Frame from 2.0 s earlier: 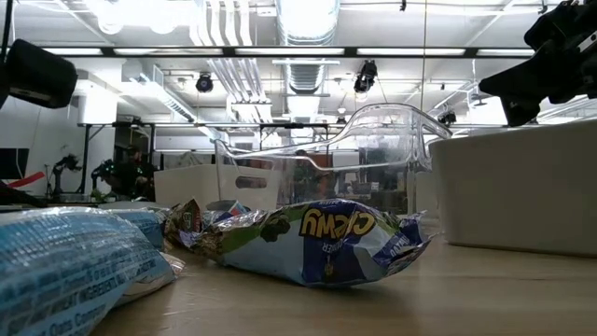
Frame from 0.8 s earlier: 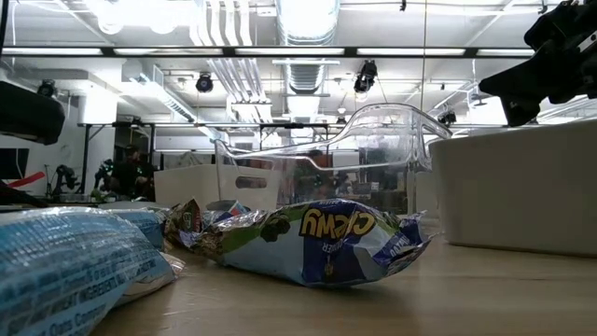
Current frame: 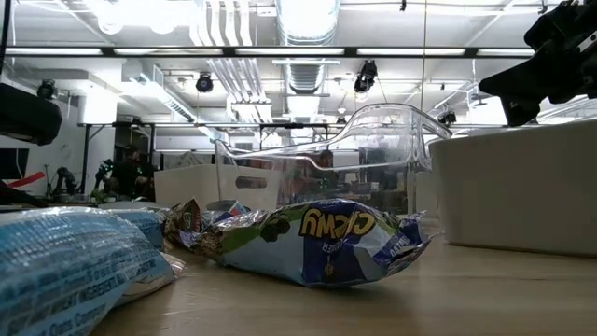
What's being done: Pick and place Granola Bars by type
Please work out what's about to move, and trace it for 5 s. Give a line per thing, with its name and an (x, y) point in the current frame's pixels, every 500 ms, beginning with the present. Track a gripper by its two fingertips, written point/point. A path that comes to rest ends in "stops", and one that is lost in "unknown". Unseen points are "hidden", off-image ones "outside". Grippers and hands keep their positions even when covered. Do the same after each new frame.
Chewy granola bar with orange end: hidden hidden (82, 22) (175, 13) (221, 5) hidden hidden hidden hidden hidden hidden

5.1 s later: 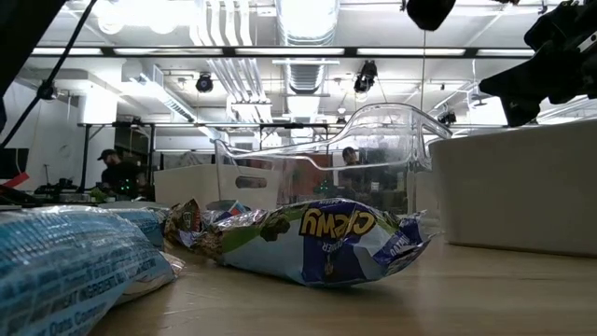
Chewy granola bar with orange end: hidden (498, 22) (509, 33) (507, 37) (505, 44) (505, 47) (520, 58) hidden hidden hidden hidden
left gripper: outside outside (548, 8)/(533, 15) (542, 21)/(529, 27) (529, 44)/(519, 48) (524, 54)/(515, 57) (528, 52)/(513, 60) (526, 43)/(508, 56) (519, 34)/(504, 47) outside outside

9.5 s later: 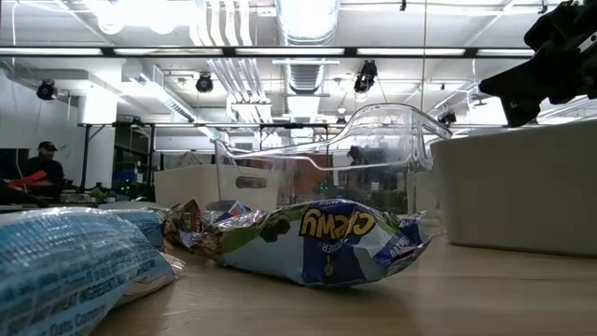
light blue wrapped granola bar: hidden hidden hidden hidden hidden (115, 32) (277, 17) (366, 11) (413, 7) (465, 4) (515, 15)

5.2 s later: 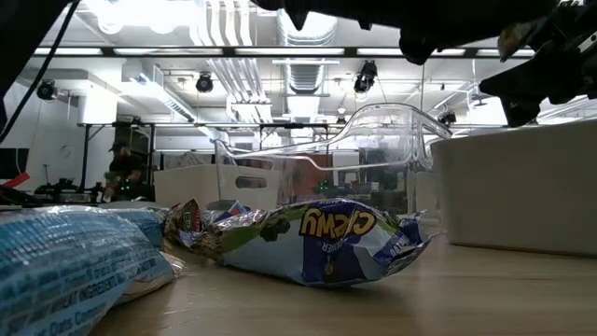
light blue wrapped granola bar: (524, 25) (521, 34) (521, 36) (521, 39) (521, 41) hidden hidden hidden hidden hidden hidden
left gripper: (556, 5)/(542, 12) (537, 34)/(527, 39) (534, 39)/(524, 44) (530, 44)/(520, 49) (526, 49)/(517, 54) (524, 65)/(510, 69) (522, 80)/(503, 84) (507, 67)/(493, 73) outside outside outside

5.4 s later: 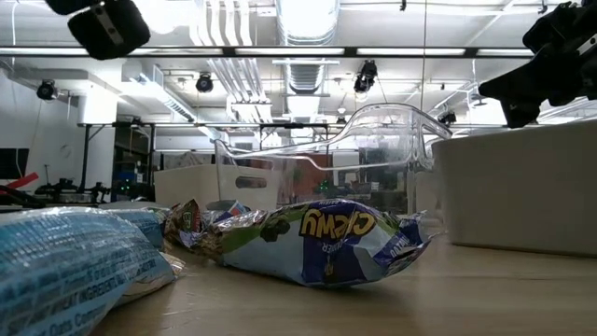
left gripper: outside (67, 69)/(88, 68) (57, 70)/(72, 68) (45, 70)/(54, 68) (24, 115)/(30, 114) (4, 161)/(5, 159) (0, 187)/(0, 183) outside (1, 210)/(5, 204) (1, 235)/(13, 228) (0, 237)/(9, 229)

